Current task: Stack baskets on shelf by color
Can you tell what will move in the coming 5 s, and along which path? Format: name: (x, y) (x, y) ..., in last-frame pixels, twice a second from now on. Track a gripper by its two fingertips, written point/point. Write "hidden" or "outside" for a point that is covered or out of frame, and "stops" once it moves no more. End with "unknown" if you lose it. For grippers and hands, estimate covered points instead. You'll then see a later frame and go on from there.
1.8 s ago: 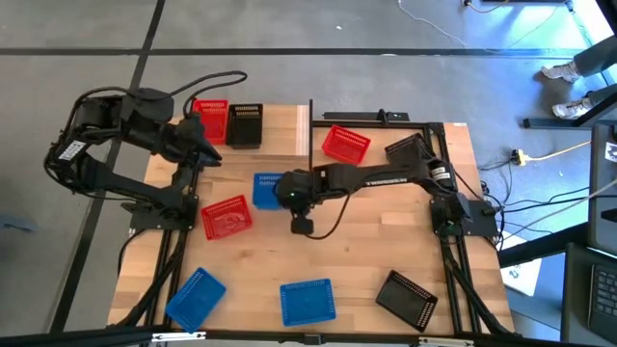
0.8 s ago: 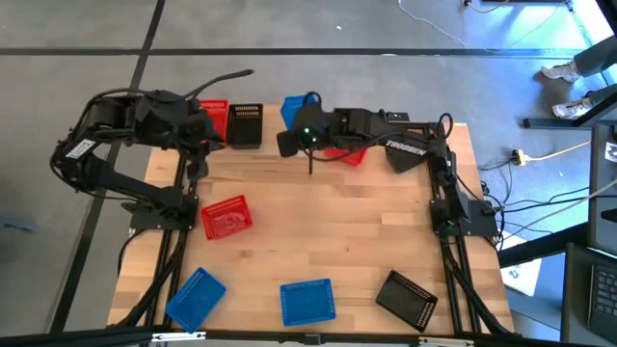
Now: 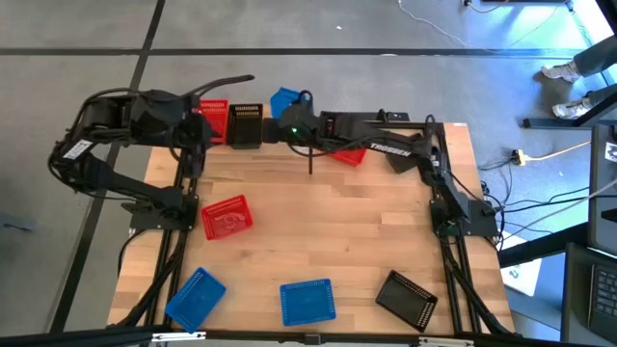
blue plastic basket: (290, 110) (292, 113) (289, 117) (285, 120) stops
robot's left gripper: (222, 137)/(222, 142) (214, 136)/(215, 141) (213, 136)/(214, 141) (213, 136)/(214, 141) (213, 141)/(213, 146) (207, 140)/(207, 145) (196, 138)/(197, 143) (194, 138)/(194, 143) (194, 138)/(194, 143) (187, 155)/(187, 159) (190, 184)/(190, 188)
robot's right gripper: (277, 127)/(277, 127) (281, 129)/(281, 129) (279, 134)/(280, 134) (279, 134)/(281, 134) (276, 126)/(280, 126) (255, 153)/(258, 151) (274, 163)/(274, 163) (275, 152)/(275, 152) (275, 146)/(275, 146) (269, 181)/(269, 181) (314, 239)/(314, 239)

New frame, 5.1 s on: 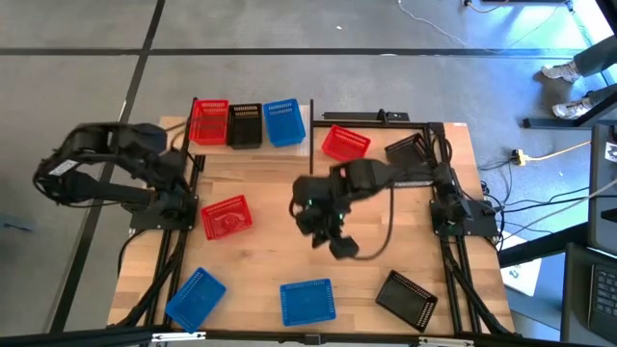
black plastic basket: (406, 301) (406, 301) (406, 301) (406, 301) (406, 301) (406, 301) (406, 301) (406, 301) (386, 274) (366, 246) (346, 208)
robot's left gripper: (192, 195)/(191, 198) (210, 214)/(209, 217) (231, 228)/(229, 231) (242, 234)/(239, 237) (243, 230)/(241, 234) (245, 229)/(243, 233) (246, 229)/(244, 232) (246, 229)/(244, 232) (246, 229)/(244, 232) (255, 216)/(254, 219) (271, 189)/(270, 194)
robot's right gripper: (315, 250)/(315, 250) (332, 263)/(332, 263) (348, 256)/(348, 256) (386, 243)/(386, 243) (405, 269)/(406, 268) (399, 274)/(404, 269) (400, 278)/(405, 273) (396, 280)/(400, 276) (391, 269)/(391, 269) (374, 226)/(374, 226) (344, 165)/(344, 165)

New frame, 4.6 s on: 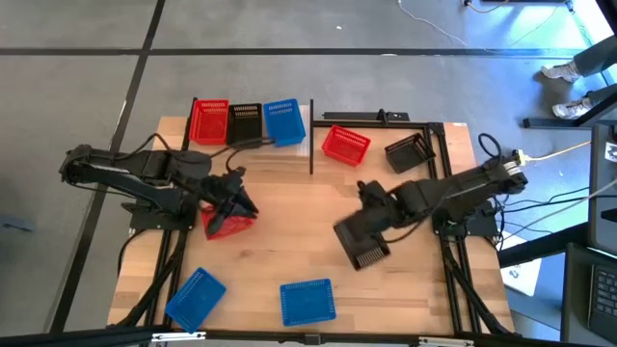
black plastic basket: (362, 241) (343, 199) (324, 158) (321, 147) (321, 147) (321, 146) (321, 145) (321, 144) (321, 144) (321, 145) (321, 150)
robot's left gripper: (259, 212)/(258, 216) (274, 183)/(273, 187) (292, 167)/(293, 172) (307, 153)/(308, 156) (302, 144)/(304, 147) (301, 136)/(303, 139) (302, 137)/(304, 141) (302, 130)/(303, 132) (301, 130)/(301, 131) (302, 134)/(302, 134) (301, 139)/(301, 139)
robot's right gripper: (367, 215)/(367, 215) (341, 158)/(341, 158) (337, 135)/(337, 135) (337, 130)/(338, 130) (338, 130)/(338, 130) (338, 130)/(338, 130) (338, 130)/(338, 130) (337, 130)/(337, 130) (336, 133)/(337, 132) (332, 137)/(337, 134) (329, 149)/(337, 142)

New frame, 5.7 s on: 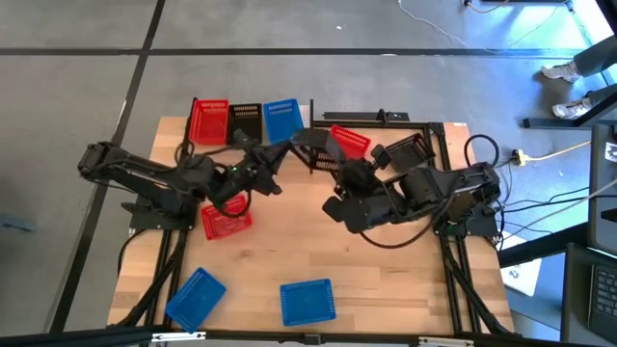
black plastic basket: (315, 150) (281, 125) (253, 130) (242, 131) (248, 125) (242, 120) stops
robot's left gripper: (289, 140)/(289, 140) (250, 112)/(250, 112) (211, 99)/(211, 99) (225, 113)/(225, 113) (224, 96)/(224, 96) (225, 96)/(225, 96) (224, 99)/(224, 99) (222, 98)/(222, 98) (223, 95)/(224, 98) (217, 96)/(218, 99) (192, 111)/(193, 114)
robot's right gripper: (331, 171)/(338, 163) (333, 172)/(340, 163) (333, 172)/(340, 163) (333, 171)/(340, 162) (333, 171)/(340, 162) (333, 171)/(340, 162) (333, 171)/(340, 162) (333, 171)/(340, 162) (333, 171)/(340, 162) (328, 159)/(335, 150) (267, 129)/(267, 129)

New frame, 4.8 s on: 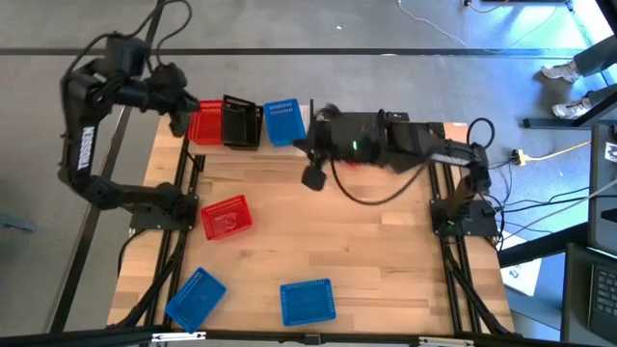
robot's left gripper: (201, 105)/(202, 108) (189, 123)/(191, 126) (201, 130)/(202, 134) (205, 116)/(208, 122) (206, 121)/(210, 125) (213, 123)/(217, 127) (218, 120)/(222, 124) stops
robot's right gripper: (292, 144)/(292, 143) (252, 122)/(252, 122) (254, 134)/(254, 134) (258, 137)/(258, 137) (251, 144)/(251, 144) (244, 147)/(244, 144) (246, 141)/(246, 138) (246, 141)/(246, 138) (244, 143)/(244, 140) stops

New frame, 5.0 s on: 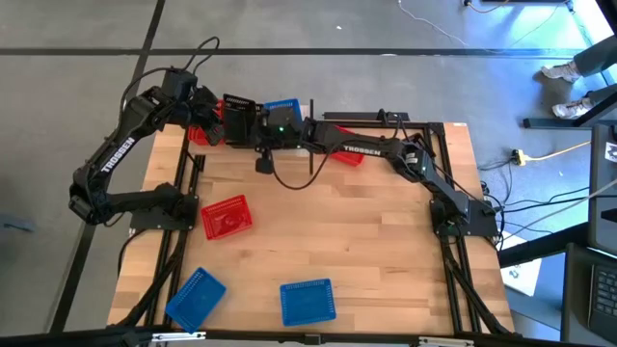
robot's left gripper: (219, 117)/(223, 121) (219, 117)/(223, 121) (220, 117)/(223, 121) (220, 117)/(223, 121) (219, 117)/(223, 121) (220, 117)/(223, 121) (220, 117)/(224, 122) (224, 119)/(228, 123) (220, 116)/(223, 121) (211, 128)/(214, 132) (198, 174)/(198, 180)
robot's right gripper: (242, 141)/(242, 141) (242, 143)/(242, 136) (245, 142)/(245, 135) (244, 142)/(244, 141) (241, 138)/(241, 138) (245, 135)/(245, 135) (245, 138)/(245, 138) (247, 138)/(247, 137) (245, 138)/(245, 133) (265, 144)/(264, 138) (298, 188)/(296, 183)

